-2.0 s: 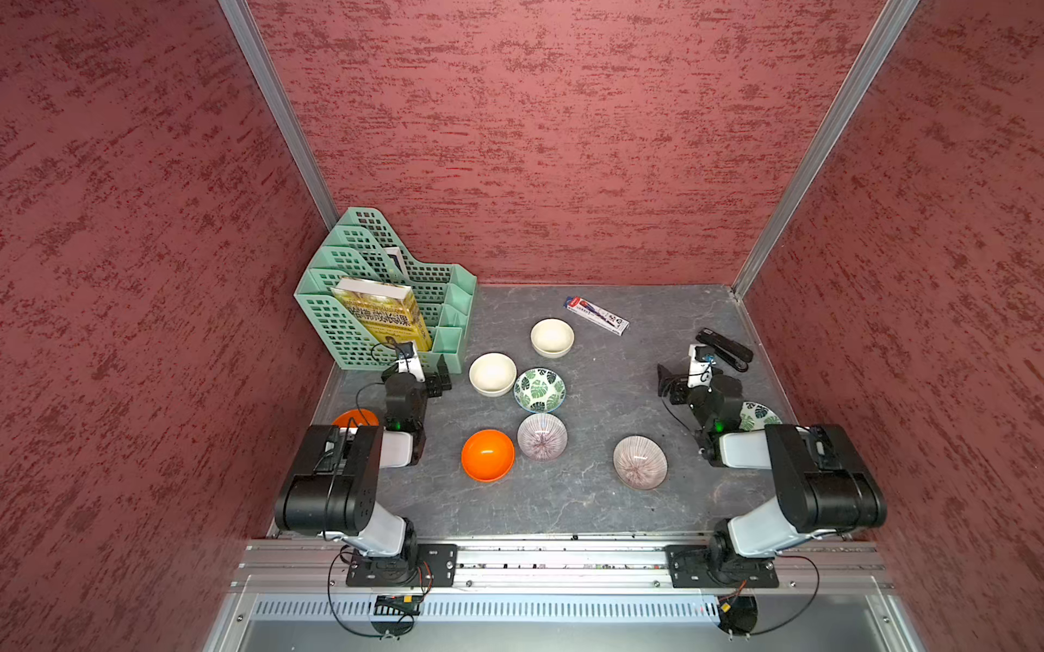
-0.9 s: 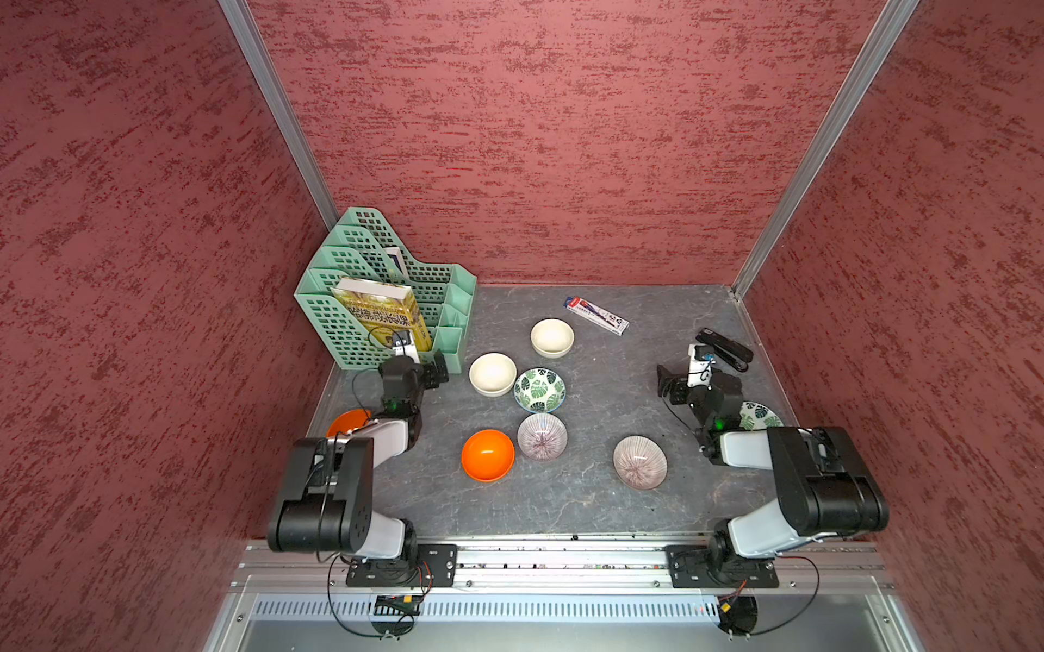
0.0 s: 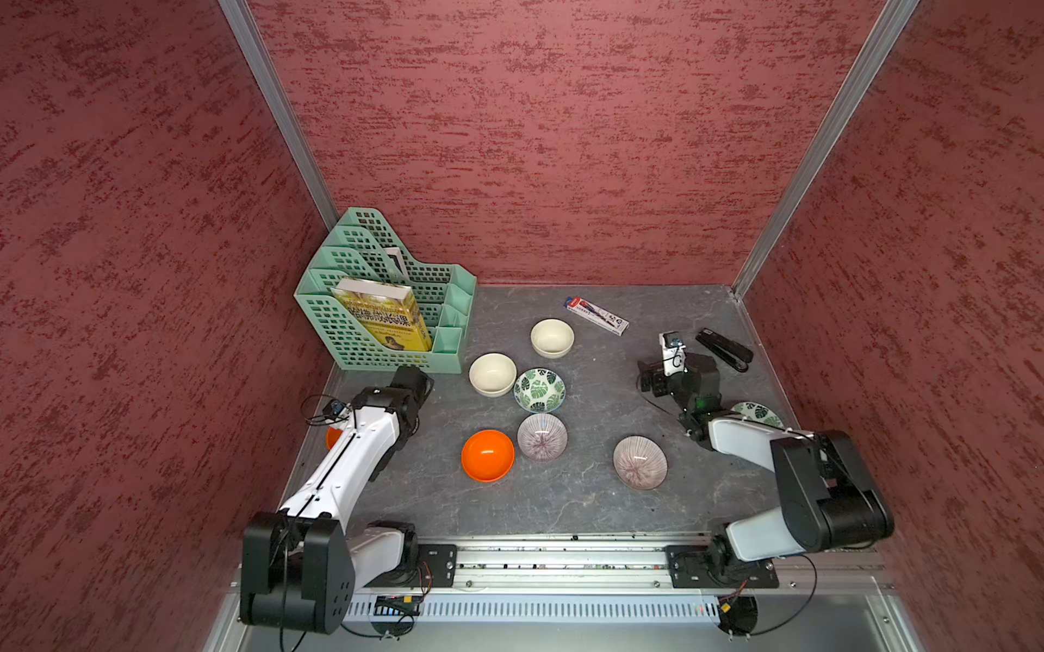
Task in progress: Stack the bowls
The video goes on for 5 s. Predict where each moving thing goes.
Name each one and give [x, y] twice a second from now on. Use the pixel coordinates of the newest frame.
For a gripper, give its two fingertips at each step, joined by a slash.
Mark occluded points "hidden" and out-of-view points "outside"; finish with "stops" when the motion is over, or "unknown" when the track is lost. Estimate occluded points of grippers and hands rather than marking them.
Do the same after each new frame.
orange bowl: [349, 432] hidden hidden [352, 419] [354, 419] [359, 421] [374, 416] [446, 398] [474, 444] [481, 447] [483, 450]
robot's left gripper: [355, 469]/[379, 434] [366, 452]/[390, 419] [369, 430]/[392, 397] [364, 407]/[385, 379] [370, 410]/[384, 392] [375, 408]/[380, 402] [389, 397]/[391, 395] [475, 395]/[478, 395] [500, 448]/[502, 449] [509, 450]/[511, 451] [507, 453]/[511, 454]
robot's right gripper: [640, 362]/[677, 353] [638, 353]/[677, 344] [632, 334]/[672, 327] [613, 352]/[650, 341] [614, 346]/[649, 335] [617, 340]/[653, 329] [623, 350]/[660, 340] [642, 345]/[682, 340] stops

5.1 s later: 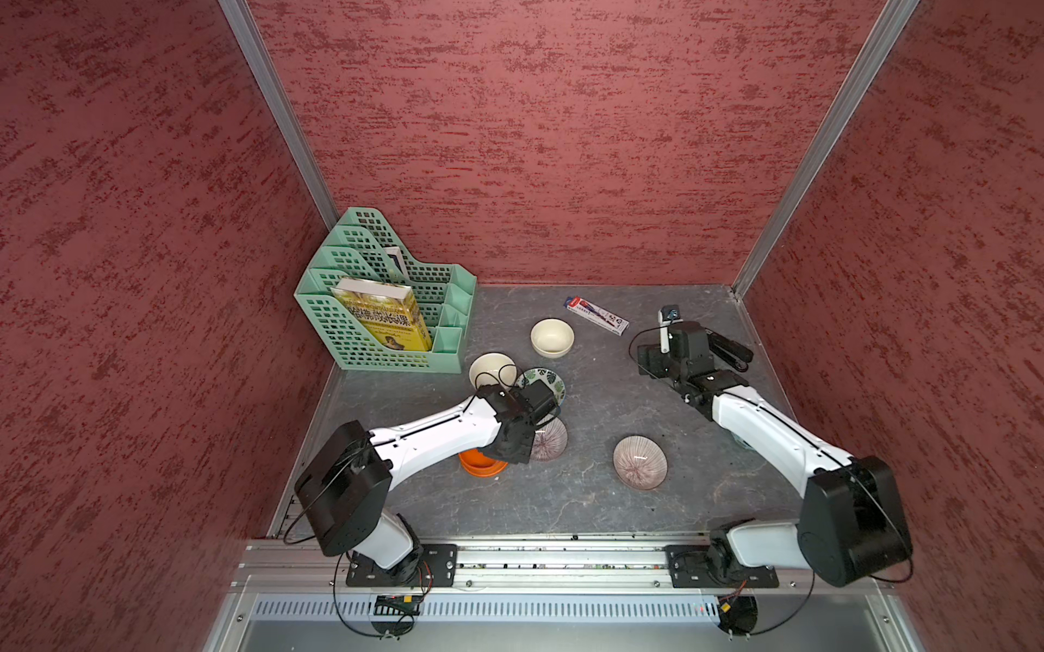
pink patterned bowl: [639, 461] [639, 461] [639, 461] [640, 461] [643, 461] [634, 455] [598, 443] [551, 430] [545, 432] hidden hidden
robot's left gripper: [504, 452]/[511, 454] [497, 420]/[528, 427] [460, 353]/[503, 356] [448, 349]/[489, 346] [448, 352]/[489, 349] [448, 354]/[489, 351] [432, 357]/[473, 349] [416, 363]/[456, 350] stops
robot's right gripper: [643, 350]/[682, 345] [630, 368]/[665, 361] [604, 445]/[636, 432] [608, 466]/[629, 460] [605, 469]/[619, 465] [612, 464]/[616, 463] [556, 424]/[559, 422] [535, 443]/[538, 440] [524, 447]/[527, 444] [520, 451]/[528, 444] [518, 443]/[537, 428]

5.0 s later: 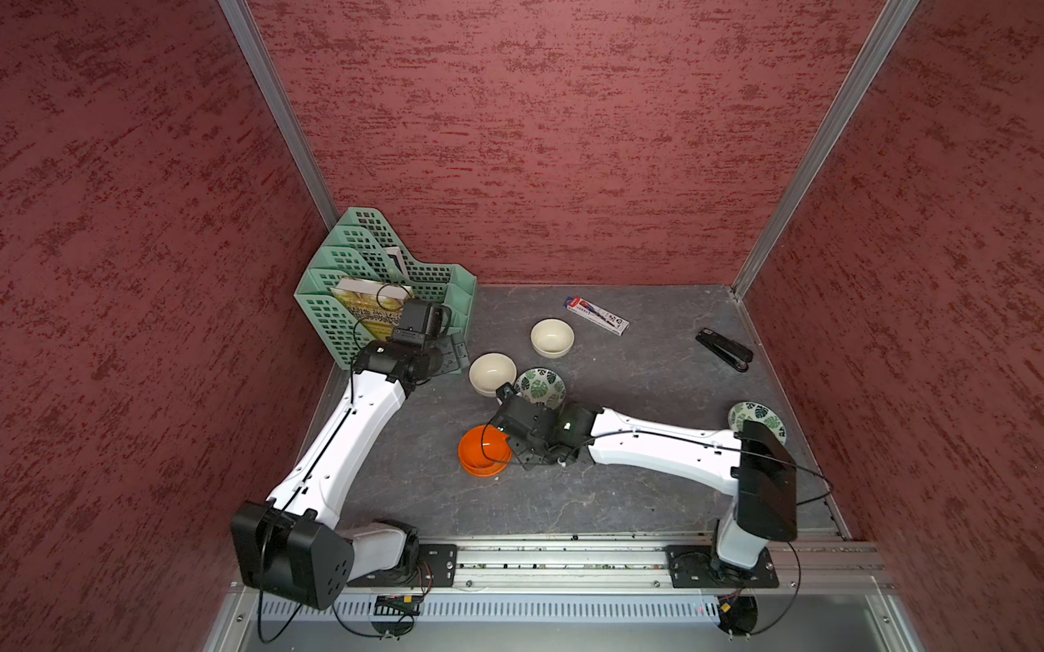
green leaf-patterned bowl: [540, 390] [540, 390] [540, 390] [539, 388] [554, 391] [587, 409] [598, 430] stops
robot's left gripper: [420, 363]/[460, 351] [446, 365]/[486, 359] [447, 362]/[487, 356] [446, 360]/[486, 355] [444, 359]/[484, 353] [448, 355]/[487, 349] [451, 348]/[490, 342] [455, 348]/[495, 344] [437, 402]/[477, 397] [440, 462]/[475, 452] [452, 463]/[476, 456]
robot's right gripper: [518, 443]/[536, 428] [570, 385]/[591, 379] [554, 383]/[573, 378] [557, 382]/[563, 381] [570, 381]/[573, 381] [613, 407]/[615, 406] [616, 428]/[618, 428] [616, 438]/[628, 439] [620, 401]/[640, 401] [612, 392]/[632, 390] [612, 391]/[632, 389]

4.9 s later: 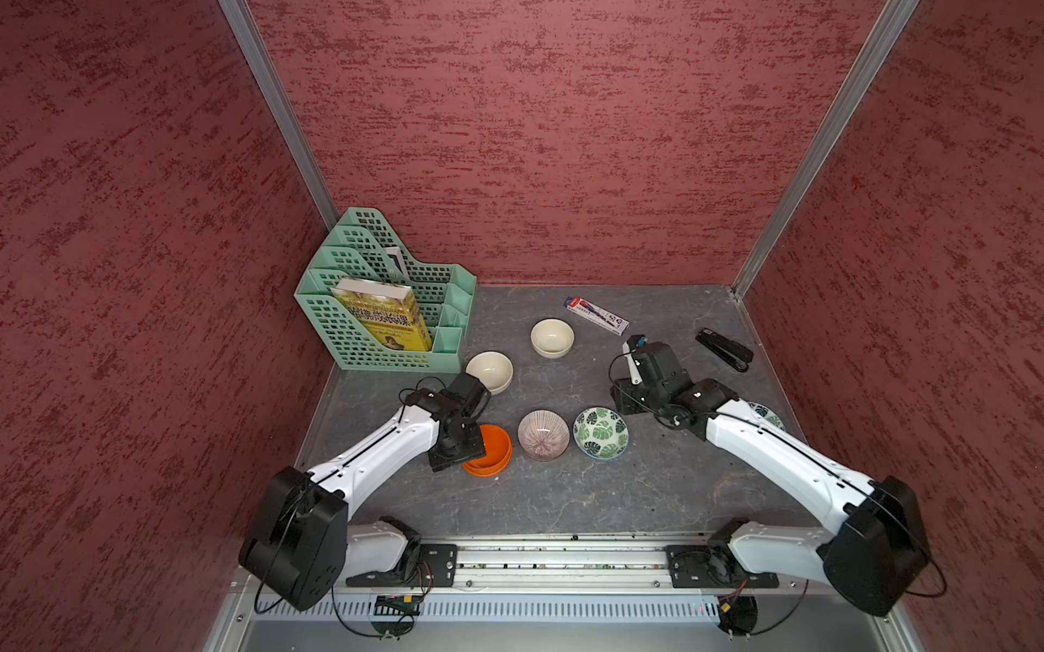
green leaf-patterned bowl: [757, 427] [757, 427] [757, 427] [757, 427] [757, 427] [757, 427] [757, 427] [756, 427] [752, 426] [705, 408] [636, 406]
robot's left gripper: [451, 463]/[477, 455] [459, 459]/[475, 454] [463, 455]/[473, 452] [463, 449]/[473, 446] [461, 447]/[476, 443] [448, 428]/[489, 419] [447, 392]/[490, 388] [450, 386]/[494, 385] [454, 387]/[497, 387] [457, 385]/[500, 385] [436, 378]/[478, 372]
robot's right gripper: [612, 392]/[632, 389] [611, 392]/[631, 389] [609, 393]/[629, 390] [608, 394]/[627, 391] [608, 394]/[627, 391] [625, 393]/[648, 392] [704, 399]/[730, 409] [722, 409]/[746, 421] [729, 414]/[732, 415] [675, 400]/[678, 400] [610, 398]/[613, 397]

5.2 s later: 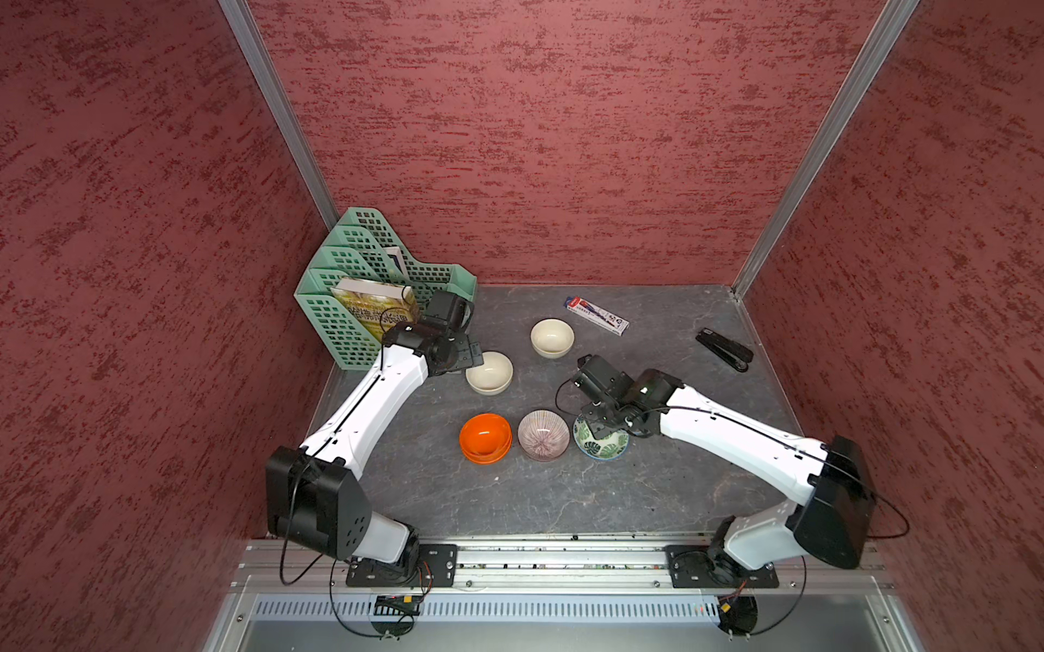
cream bowl: [553, 337] [553, 337] [553, 337] [553, 337] [553, 337] [553, 337] [553, 337] [553, 337] [575, 337] [625, 357] [655, 394]
robot's left gripper: [430, 364]/[472, 355] [430, 361]/[472, 351] [426, 360]/[468, 349] [424, 353]/[466, 341] [423, 349]/[466, 339] [435, 349]/[477, 341] [442, 358]/[483, 351] [443, 357]/[484, 350] [445, 355]/[486, 348] [458, 348]/[498, 342] [461, 342]/[501, 337]
robot's right gripper: [600, 414]/[603, 413] [586, 427]/[589, 426] [583, 434]/[585, 432] [579, 439]/[586, 435] [581, 425]/[597, 417] [582, 366]/[603, 362] [566, 331]/[584, 333] [566, 331]/[579, 333] [585, 338]/[588, 338] [660, 355]/[663, 356] [680, 409]/[684, 411]

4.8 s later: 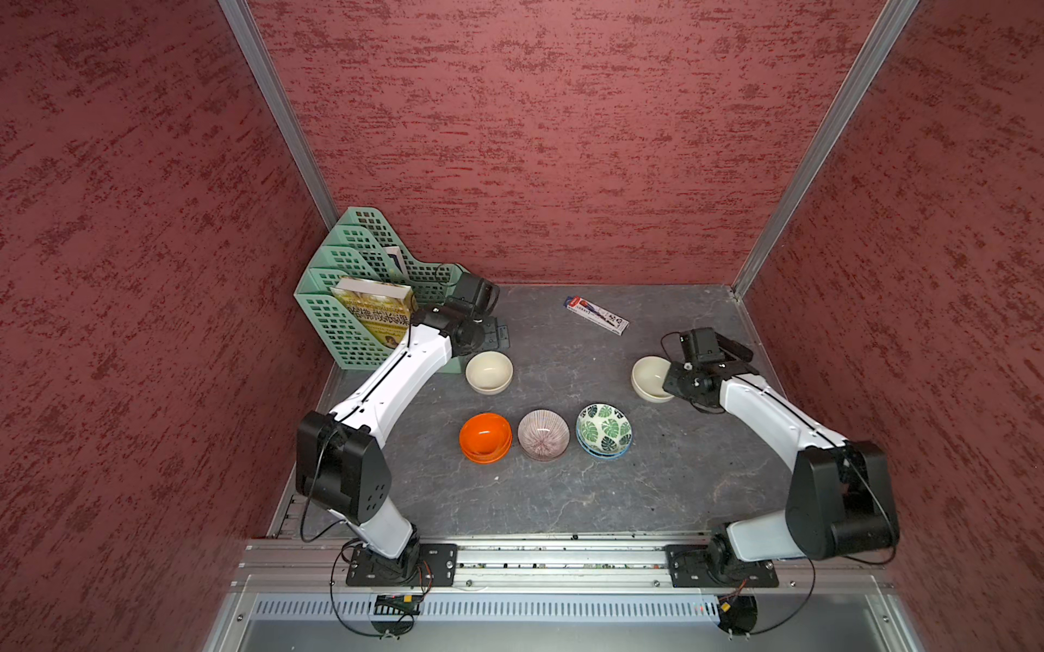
cream bowl: [654, 380] [655, 411] [656, 421] [657, 423] [657, 424] [659, 425] [659, 425] [659, 425] hidden [659, 425] [659, 425]
cream bowl: [489, 373] [489, 373] [489, 373] [489, 373] [489, 373] [489, 373] [489, 373] [489, 373] [489, 376] [522, 362] [625, 373]
robot's left gripper: [460, 343]/[501, 337] [461, 342]/[501, 336] [460, 342]/[501, 336] [460, 342]/[501, 336] [459, 342]/[500, 336] [455, 343]/[496, 337] [419, 347]/[460, 332] [417, 359]/[459, 345] [418, 362]/[459, 349] [418, 362]/[460, 348] [434, 353]/[476, 343]
robot's right gripper: [676, 385]/[679, 386] [677, 418]/[681, 419] [674, 427]/[677, 429] [681, 431]/[684, 432] [675, 427]/[687, 431] [650, 380]/[671, 383] [531, 355]/[550, 351] [505, 362]/[523, 358] [507, 370]/[512, 369] [530, 365]/[533, 364] [658, 365]/[661, 366]

